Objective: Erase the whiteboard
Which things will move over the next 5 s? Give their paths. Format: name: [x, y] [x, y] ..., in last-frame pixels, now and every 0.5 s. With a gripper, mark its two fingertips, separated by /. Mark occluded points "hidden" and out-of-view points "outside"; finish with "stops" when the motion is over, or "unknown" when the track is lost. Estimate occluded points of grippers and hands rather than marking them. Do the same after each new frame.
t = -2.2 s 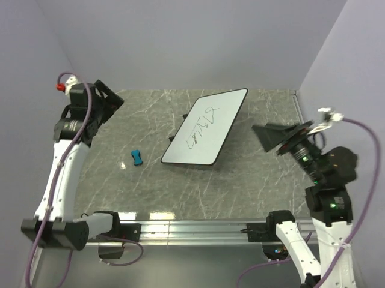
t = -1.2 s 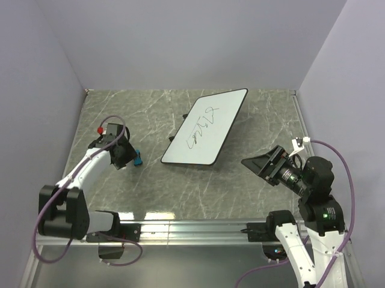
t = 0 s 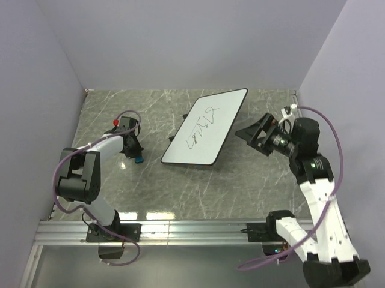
blue eraser: [138, 156] [155, 130] [193, 126] [191, 137] [190, 143] [194, 141] [189, 130] [190, 143] [190, 150] [199, 133] [211, 121]
left gripper: [143, 151]/[135, 155] [158, 125]/[152, 130] [194, 122]/[190, 127] [194, 134]/[189, 138] [193, 141]/[188, 144] [197, 138]/[193, 142] [191, 128]/[187, 131] [192, 141]/[188, 144] [193, 148]/[189, 151] [201, 131]/[197, 134] [213, 118]/[208, 122]
right gripper: [235, 133]/[250, 143] [225, 120]/[236, 130] [218, 125]/[228, 129] [216, 122]/[226, 125] [216, 121]/[226, 124] [216, 121]/[226, 124] [216, 121]/[227, 124] [217, 122]/[227, 125] [217, 122]/[228, 125] [219, 123]/[229, 126] [220, 124]/[230, 127]

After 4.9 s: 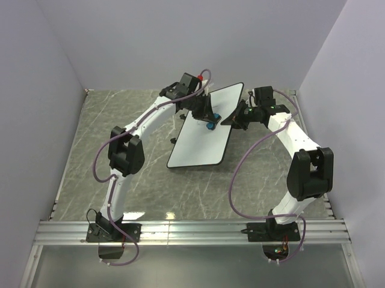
blue eraser: [214, 122] [200, 120] [194, 120] [215, 114] [190, 114] [207, 110] [215, 105] [199, 106] [200, 110] [191, 111] [177, 109]
left gripper: [215, 119]/[211, 122] [202, 118]/[198, 121] [196, 118]/[191, 120] [217, 111]/[212, 115] [193, 112]/[188, 115] [210, 107]/[205, 111] [217, 102]/[212, 106] [202, 104]/[197, 107] [202, 108]/[198, 111] [192, 109]/[188, 112] [179, 107]/[174, 110]

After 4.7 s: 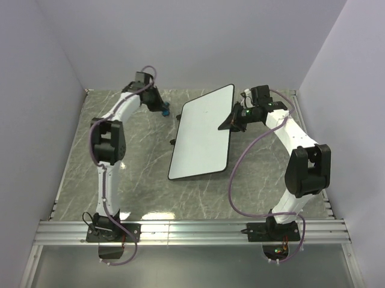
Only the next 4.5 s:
blue eraser: [165, 109] [187, 109] [204, 109] [196, 101] [159, 112] [142, 136] [145, 146] stops
left gripper: [167, 107]/[162, 110] [190, 106]/[185, 110] [206, 107]/[201, 111] [198, 99]/[193, 102] [160, 109]/[156, 113] [144, 133]/[139, 138] [148, 140]/[133, 149] [153, 134]/[132, 145] [158, 129]/[137, 140] [159, 132]/[137, 143]
right gripper: [218, 129]/[229, 131] [218, 127]/[229, 129] [218, 127]/[229, 129] [217, 125]/[229, 127] [216, 124]/[229, 127] [212, 115]/[229, 123] [226, 107]/[244, 117] [235, 128]/[253, 135] [239, 154]/[260, 163] [243, 175]/[266, 185]

